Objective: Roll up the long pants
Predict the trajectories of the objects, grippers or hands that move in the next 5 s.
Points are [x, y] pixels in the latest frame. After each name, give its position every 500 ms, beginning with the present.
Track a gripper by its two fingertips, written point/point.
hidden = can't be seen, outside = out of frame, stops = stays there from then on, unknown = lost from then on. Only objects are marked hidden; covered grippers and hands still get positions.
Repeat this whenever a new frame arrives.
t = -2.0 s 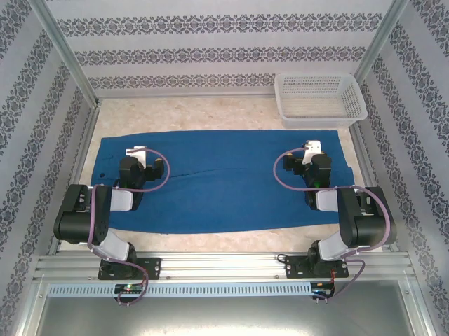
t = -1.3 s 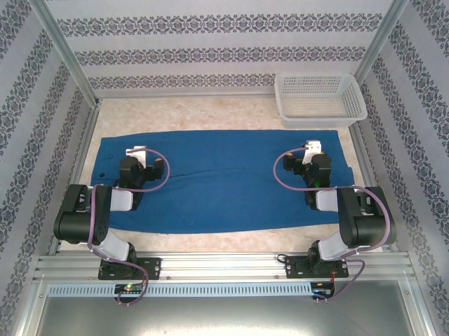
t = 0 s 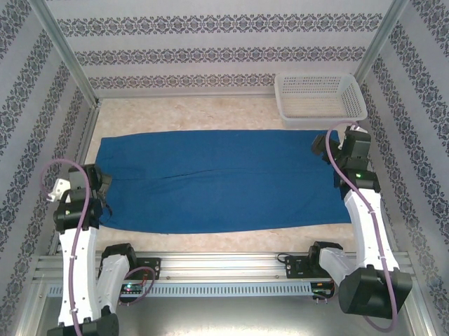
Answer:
blue long pants: [223, 181] [223, 181] [223, 181] [223, 180] [224, 179] [224, 179] [224, 179] [224, 179] [224, 177] [223, 171] [223, 161]
robot's left gripper: [88, 207]/[99, 180] [94, 233]/[103, 208] [92, 235]/[98, 211] [97, 214]/[98, 208] [95, 209]/[95, 209] [94, 206]/[94, 206] [95, 206]/[95, 206] [94, 205]/[94, 205] [94, 205]/[94, 205] [94, 199]/[94, 199] [84, 174]/[84, 174]
robot's right gripper: [321, 141]/[345, 154] [313, 148]/[336, 160] [315, 152]/[338, 165] [318, 155]/[341, 167] [343, 180]/[357, 202] [344, 202]/[350, 223] [343, 208]/[346, 228] [345, 220]/[346, 224] [351, 214]/[351, 214] [351, 195]/[351, 195] [346, 155]/[346, 156]

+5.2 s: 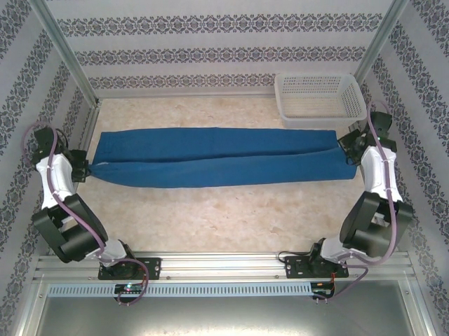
robot's left gripper: [85, 169]/[85, 169] [93, 148]/[93, 148] [97, 145]/[97, 145] [95, 140]/[95, 140] [89, 140]/[89, 140] [84, 154]/[84, 154] [79, 164]/[79, 164] [79, 176]/[79, 176] [80, 179]/[80, 179] [86, 176]/[86, 176] [89, 162]/[89, 162]
robot's right gripper: [346, 147]/[346, 148] [341, 132]/[341, 132] [335, 124]/[336, 125] [341, 120]/[341, 121] [357, 126]/[358, 127] [363, 131]/[363, 131] [369, 135]/[369, 136] [371, 154]/[372, 154] [364, 155]/[365, 156] [351, 144]/[351, 144] [341, 127]/[342, 127]

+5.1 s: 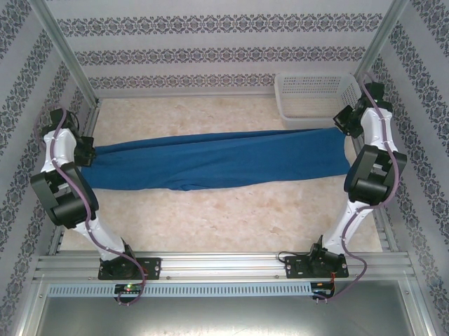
blue long pants: [218, 159] [218, 158] [218, 158] [218, 158] [218, 158] [218, 158] [218, 158] [218, 158] [218, 158] [219, 157] [229, 154]
robot's left gripper: [90, 159]/[90, 159] [87, 152]/[92, 137] [109, 152]/[109, 152] [136, 167]/[136, 167] [119, 161]/[132, 142] [120, 160]/[135, 140] [122, 160]/[137, 140] [122, 160]/[137, 140] [122, 160]/[137, 139] [123, 159]/[137, 139] [129, 151]/[129, 150]
robot's right gripper: [340, 127]/[341, 127] [342, 116]/[352, 127] [310, 118]/[311, 118] [282, 144]/[282, 144] [333, 120]/[355, 129] [332, 140]/[350, 150] [327, 147]/[344, 156] [323, 151]/[342, 157] [327, 154]/[338, 155] [329, 154]/[330, 154] [341, 121]/[342, 121]

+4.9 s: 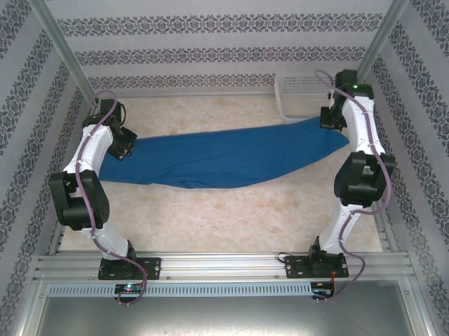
blue long pants: [220, 155] [252, 155] [252, 157] [233, 155] [212, 153] [207, 154] [206, 155] [206, 157] [206, 158] [208, 160] [212, 161]
robot's left gripper: [129, 150]/[129, 150] [122, 148]/[127, 142] [120, 146]/[125, 140] [121, 146]/[126, 140] [122, 146]/[127, 140] [122, 146]/[128, 140] [115, 151]/[131, 132] [136, 154]/[136, 154] [172, 153]/[172, 153] [177, 151]/[177, 151] [194, 135]/[194, 135]
robot's right gripper: [331, 128]/[332, 128] [384, 128]/[385, 129] [307, 113]/[308, 113] [245, 112]/[246, 112] [185, 120]/[186, 120] [166, 125]/[167, 125] [152, 131]/[169, 140] [219, 131]/[219, 131] [252, 140]/[253, 140] [252, 161]/[253, 160] [235, 193]/[235, 193]

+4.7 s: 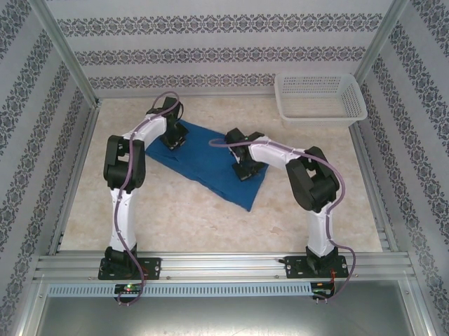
blue long pants: [210, 161] [214, 161] [217, 160] [217, 160] [217, 160] [217, 160] [217, 160] [214, 157] [213, 155] [212, 155] [211, 151]
robot's left gripper: [181, 144]/[181, 144] [210, 130]/[210, 130] [207, 133]/[221, 121] [192, 138]/[206, 129] [190, 140]/[206, 131] stops
robot's right gripper: [249, 175]/[249, 175] [222, 201]/[222, 201] [204, 203]/[219, 191] [217, 217]/[227, 198] [219, 213]/[225, 193] [216, 220]/[222, 200] [217, 219]/[219, 206] [219, 204]/[219, 204] [211, 202]/[211, 201] [210, 194]/[211, 193] [208, 184]/[208, 184]

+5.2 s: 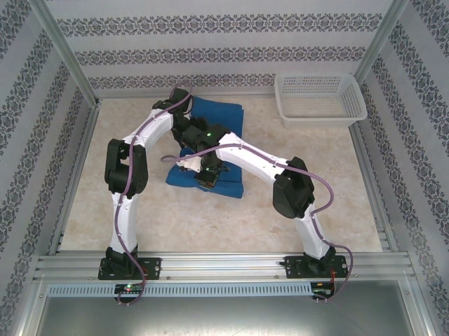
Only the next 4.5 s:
blue long pants: [210, 150] [208, 153] [207, 158] [207, 159] [207, 158] [207, 159] [205, 164] [202, 173] [200, 177] [200, 177]
robot's left gripper: [191, 143]/[207, 133] [201, 141]/[201, 141] [201, 150]/[201, 150] [201, 151]/[201, 151] [201, 151]/[201, 151] [201, 152]/[201, 152] [200, 147]/[200, 147] [199, 147]/[200, 147] [200, 142]/[200, 142] [200, 142]/[200, 142]
robot's right gripper: [208, 185]/[208, 184] [206, 187]/[206, 187] [200, 203]/[200, 203] [202, 193]/[203, 193] [201, 188]/[202, 188] [201, 189]/[201, 189] [199, 207]/[199, 207] [195, 219]/[196, 219] [194, 209]/[194, 209] [196, 197]/[196, 197]

